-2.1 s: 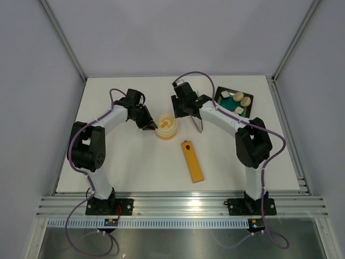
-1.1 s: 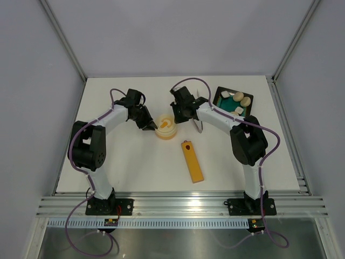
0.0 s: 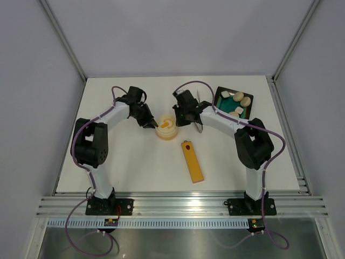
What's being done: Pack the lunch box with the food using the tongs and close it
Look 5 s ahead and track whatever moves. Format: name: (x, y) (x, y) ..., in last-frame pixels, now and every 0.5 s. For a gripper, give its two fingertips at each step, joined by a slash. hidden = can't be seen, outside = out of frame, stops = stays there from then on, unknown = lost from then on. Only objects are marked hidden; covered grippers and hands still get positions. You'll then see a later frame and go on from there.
robot's right gripper: (177, 124)/(178, 124) (176, 127)/(177, 127) (173, 132)/(176, 132) (176, 123)/(180, 122) (177, 124)/(181, 124) (177, 123)/(178, 123) (177, 124)/(178, 124) (177, 126)/(178, 126) stops

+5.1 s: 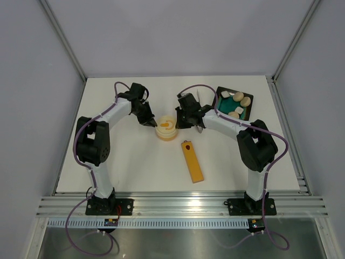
robot's left gripper: (155, 126)/(157, 125) (150, 128)/(160, 123) (148, 126)/(161, 121) (140, 118)/(154, 112) (132, 117)/(145, 110) (132, 119)/(145, 112) (131, 119)/(144, 112) (130, 118)/(143, 111) (129, 119)/(142, 112) stops
robot's right gripper: (177, 127)/(178, 127) (176, 131)/(180, 130) (176, 127)/(183, 125) (171, 120)/(178, 118) (167, 126)/(173, 124) (164, 127)/(171, 124) (164, 127)/(171, 124) (164, 126)/(173, 123) (163, 130)/(172, 126) stops

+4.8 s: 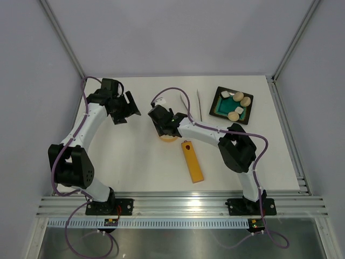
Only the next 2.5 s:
robot's left gripper: (127, 121)/(140, 114) (126, 121)/(139, 114) (126, 121)/(139, 113) (125, 120)/(138, 113) (123, 115)/(138, 107) (124, 112)/(139, 104)
robot's right gripper: (163, 130)/(172, 126) (161, 130)/(171, 127) (162, 131)/(173, 127) (167, 123)/(183, 118) (205, 107)/(223, 110) (209, 110)/(227, 114)

